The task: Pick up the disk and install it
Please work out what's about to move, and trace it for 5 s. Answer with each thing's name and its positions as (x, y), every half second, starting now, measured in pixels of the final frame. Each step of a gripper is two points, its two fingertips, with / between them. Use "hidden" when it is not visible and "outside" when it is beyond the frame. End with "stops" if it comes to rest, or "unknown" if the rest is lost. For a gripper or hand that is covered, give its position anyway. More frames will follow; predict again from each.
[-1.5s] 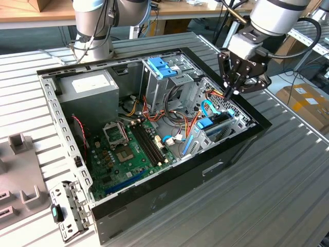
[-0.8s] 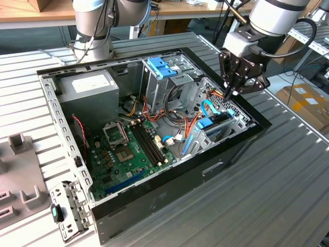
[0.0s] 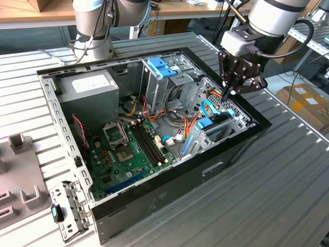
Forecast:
black SATA power connector: (224, 98) (223, 98) (223, 98) (223, 98) (223, 98) (223, 101) (224, 103) (224, 105) (224, 106) stops
gripper: (227, 95)/(229, 96) (227, 94)/(228, 96) (227, 94)/(228, 96) (226, 94)/(228, 96) (226, 94)/(228, 96) (229, 97)/(230, 99) (229, 99)/(231, 101) (228, 101)/(230, 103) stops

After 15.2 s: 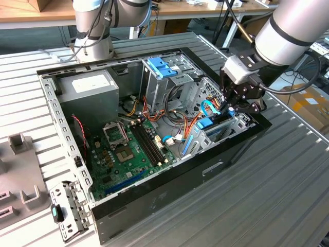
gripper: (224, 108)/(225, 110) (223, 109)/(225, 111) (223, 110)/(224, 112) (222, 110)/(224, 112) (222, 110)/(224, 112) (221, 108)/(226, 115) (223, 103)/(228, 110) (226, 98)/(232, 105) (227, 97)/(232, 104) (225, 98)/(231, 105) (225, 99)/(231, 106)

